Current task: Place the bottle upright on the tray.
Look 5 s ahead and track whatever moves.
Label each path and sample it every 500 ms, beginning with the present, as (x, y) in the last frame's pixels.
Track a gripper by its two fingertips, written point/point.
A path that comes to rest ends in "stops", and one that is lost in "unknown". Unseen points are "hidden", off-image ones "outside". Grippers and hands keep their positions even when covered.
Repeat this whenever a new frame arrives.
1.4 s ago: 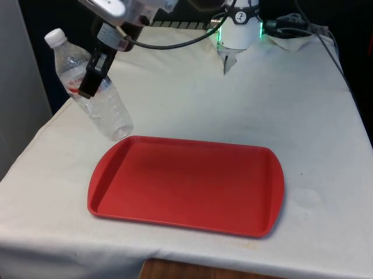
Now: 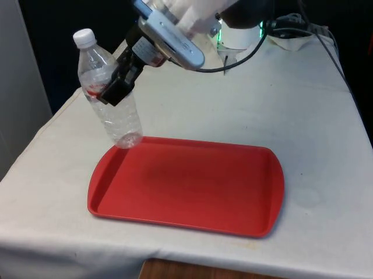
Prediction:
clear plastic water bottle: (108, 92) (116, 103) (124, 113) (132, 122) (140, 130) (147, 135) (152, 135) stops
black robot gripper: (101, 99)/(107, 81) (109, 108)/(116, 91) (117, 118)/(124, 101) (125, 127)/(133, 110) (134, 134)/(140, 117) (141, 139)/(147, 122) (145, 140)/(152, 123) (147, 141)/(154, 124) (147, 141)/(154, 125) (146, 148)/(158, 121) (147, 148)/(161, 117)

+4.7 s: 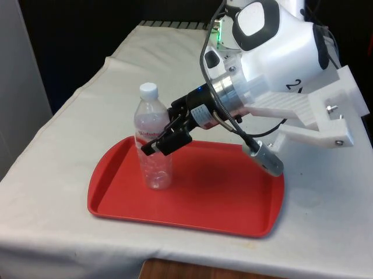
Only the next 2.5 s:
black robot gripper: (145, 151)/(160, 119) (147, 146)/(161, 115) (150, 136)/(164, 109) (153, 124)/(164, 98) (154, 109)/(164, 83) (153, 90)/(164, 64)

